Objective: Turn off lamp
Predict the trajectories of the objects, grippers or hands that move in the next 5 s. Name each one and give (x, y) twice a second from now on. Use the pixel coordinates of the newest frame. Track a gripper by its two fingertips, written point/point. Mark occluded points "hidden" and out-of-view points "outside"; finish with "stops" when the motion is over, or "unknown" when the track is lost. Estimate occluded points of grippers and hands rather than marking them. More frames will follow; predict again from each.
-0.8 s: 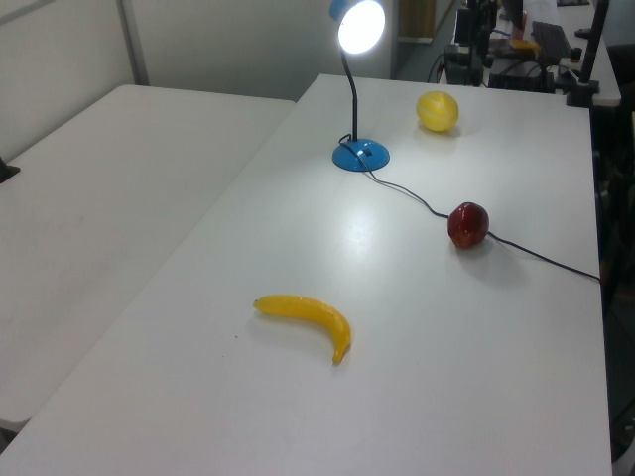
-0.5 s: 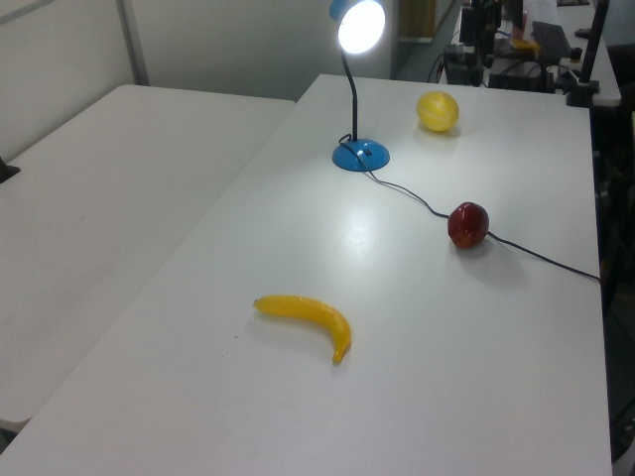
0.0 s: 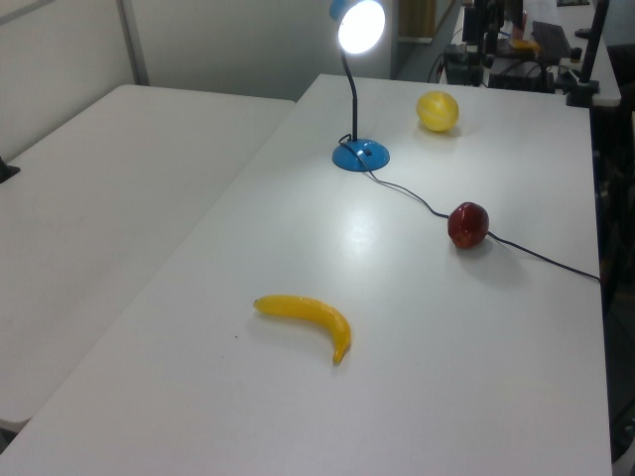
robot gripper: (471, 51)/(489, 59) (471, 51)/(488, 63) (472, 54)/(487, 64) (462, 61)/(474, 68) (431, 79)/(439, 83) (400, 100)/(405, 102) (384, 118)/(387, 120) (375, 139)/(379, 141) (369, 153)/(372, 155) stops

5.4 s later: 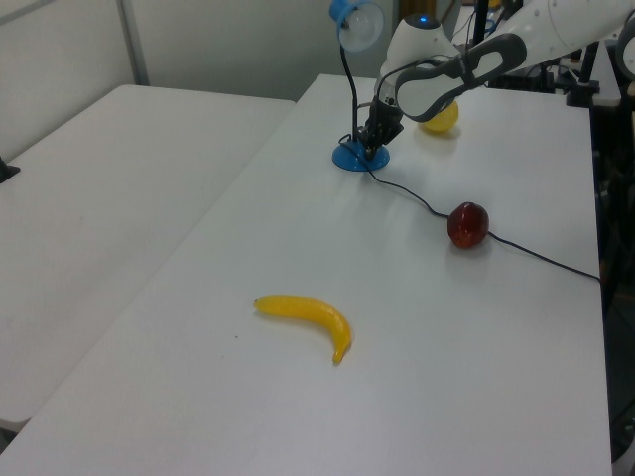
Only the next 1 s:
robot gripper: (367, 158)/(370, 160) (378, 142)/(382, 144) (422, 105)/(428, 106)

